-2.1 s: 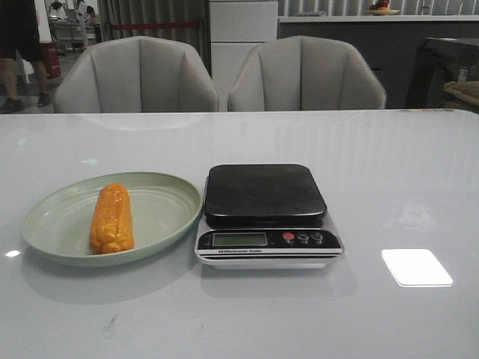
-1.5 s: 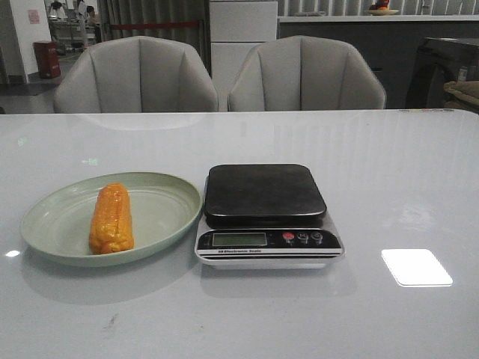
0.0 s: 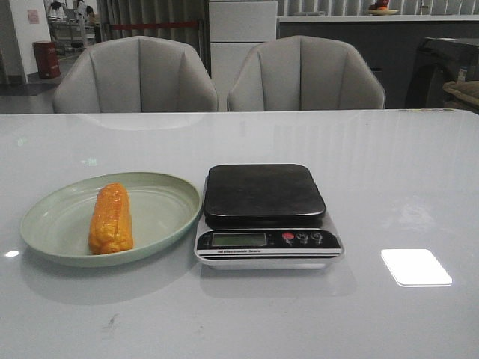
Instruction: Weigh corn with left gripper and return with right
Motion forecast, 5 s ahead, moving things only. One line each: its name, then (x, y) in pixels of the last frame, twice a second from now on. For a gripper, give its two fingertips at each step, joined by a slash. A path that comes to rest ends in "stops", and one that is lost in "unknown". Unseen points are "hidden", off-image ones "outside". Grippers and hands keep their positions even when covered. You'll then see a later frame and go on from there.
orange corn cob: (112, 218) (112, 218) (112, 218) (112, 218) (121, 207) (161, 174) (224, 178) (264, 181) stops
robot's left gripper: outside outside outside (71, 192)/(121, 189) (103, 246)/(142, 245) (168, 178)/(193, 175) (254, 184)/(280, 180) (257, 199)/(295, 192) (227, 115)/(268, 109) (99, 34)/(145, 26) outside

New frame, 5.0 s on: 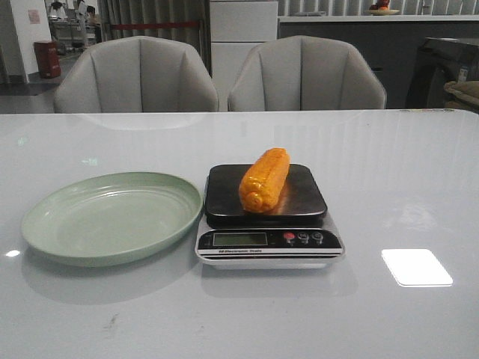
orange corn cob: (265, 179) (265, 179) (265, 179) (265, 179) (265, 179) (265, 179) (265, 179) (265, 179) (254, 175) (240, 170) (209, 167)
robot's right gripper: outside outside outside outside outside outside (427, 52)/outside (256, 101)/(317, 115) (240, 152)/(294, 163) (247, 205)/(287, 212) (181, 185)/(219, 200)

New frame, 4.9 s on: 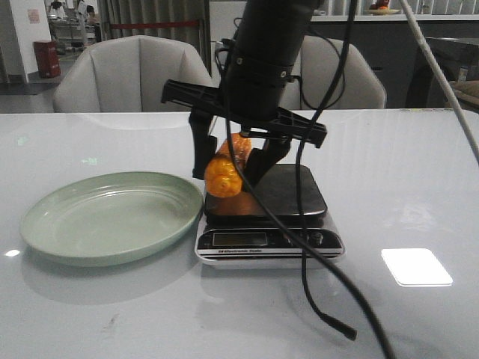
orange corn cob: (228, 165) (124, 173) (93, 216) stops
robot's right gripper: (200, 184)/(239, 196) (95, 186)/(136, 203) (58, 199)/(115, 219) (141, 147)/(196, 156) (276, 56)/(329, 55) outside outside outside outside stops

